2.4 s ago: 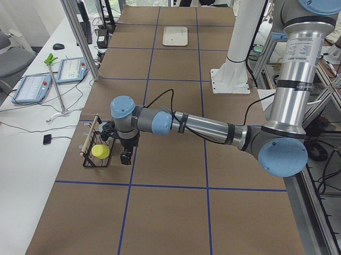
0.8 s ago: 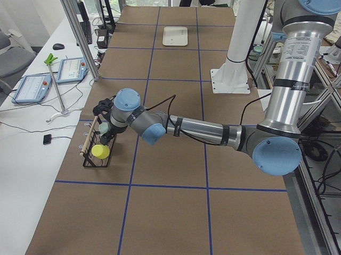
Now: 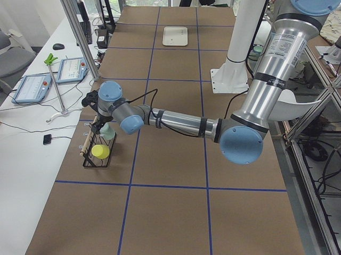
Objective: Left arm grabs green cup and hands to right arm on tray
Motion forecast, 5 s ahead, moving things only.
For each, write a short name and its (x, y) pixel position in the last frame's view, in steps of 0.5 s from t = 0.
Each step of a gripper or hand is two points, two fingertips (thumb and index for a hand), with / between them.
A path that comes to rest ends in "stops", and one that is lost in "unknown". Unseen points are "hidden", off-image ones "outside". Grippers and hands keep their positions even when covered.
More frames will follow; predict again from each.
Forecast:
robot's left gripper: (97, 131)/(110, 119) (97, 130)/(107, 117) (100, 128)/(107, 115) (98, 129)/(105, 116) (100, 131)/(107, 118) (101, 133)/(109, 121) (101, 134)/(109, 121) (101, 134)/(109, 122) (99, 133)/(106, 123) (97, 132)/(104, 124) (94, 128)/(101, 120)

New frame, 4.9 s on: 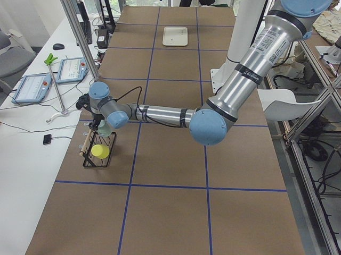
robot's left gripper: (96, 129)/(102, 121) (92, 125)/(98, 116) (97, 121)/(103, 112) (97, 110)/(103, 100) (101, 97)/(106, 86) (111, 84)/(113, 73) (125, 68)/(125, 57) (143, 51)/(143, 40) (153, 39)/(152, 28) (159, 33)/(157, 22) (166, 30)/(164, 19)
robot's right gripper: outside outside outside (160, 1)/outside outside outside/(152, 0) (150, 7)/(150, 11) (156, 10)/(155, 17) (165, 5)/(163, 16) (176, 3)/(173, 18) (179, 3)/(176, 19)

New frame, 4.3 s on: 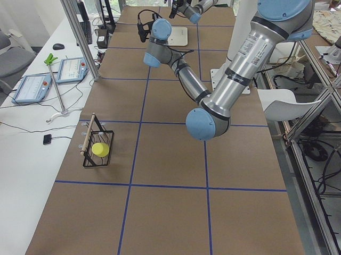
robot's left gripper: (157, 35)/(155, 23) (163, 31)/(161, 19) (170, 28)/(167, 17) (173, 27)/(170, 15) (175, 27)/(172, 16) (177, 27)/(174, 16) (177, 27)/(174, 17) (177, 27)/(174, 16) (177, 27)/(174, 16) (179, 27)/(175, 11) (179, 27)/(175, 10)
robot's right gripper: (172, 3)/(169, 16) (179, 4)/(176, 19) (179, 3)/(176, 19) (179, 3)/(176, 19) (178, 2)/(176, 18) (178, 2)/(175, 17) (178, 3)/(175, 17) (179, 7)/(177, 18) (179, 8)/(177, 17) (178, 13)/(178, 14) (178, 12)/(178, 13)

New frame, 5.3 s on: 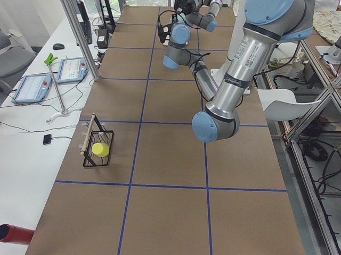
pale green cup: hidden hidden (156, 30) (162, 24) (168, 19) (174, 16) (177, 18) (176, 25) (175, 28) (174, 31) (173, 33)
robot's left gripper: (176, 35)/(174, 19) (172, 47)/(169, 31) (161, 66)/(161, 51) (146, 92)/(149, 78) (141, 130)/(149, 117) (146, 170)/(152, 154) (155, 188)/(159, 169) (157, 186)/(161, 167) stops
robot's right gripper: (176, 13)/(176, 14) (160, 27)/(160, 28) (151, 31)/(151, 31) (154, 25)/(154, 25) (166, 20)/(166, 20) (175, 16)/(175, 16) (176, 18)/(176, 18) (175, 25)/(175, 24) (172, 32)/(172, 32) (171, 32)/(171, 29) (169, 23)/(168, 18)

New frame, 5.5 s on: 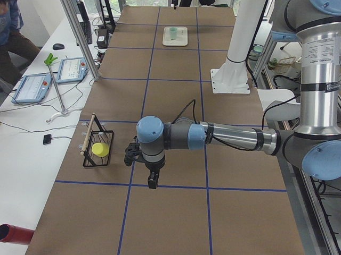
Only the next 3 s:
human hand on the left: outside outside (7, 44)/(7, 48) (25, 48)/(26, 52) (46, 52)/(47, 56) (39, 55)/(41, 59) (34, 57)/(36, 62)
human hand on the right: outside outside (22, 15)/(25, 13) (26, 28)/(30, 28) (32, 43)/(36, 45) (35, 48)/(39, 48) (38, 52)/(42, 50)
robot's right gripper: (174, 8)/(171, 3) (176, 1)/outside stops

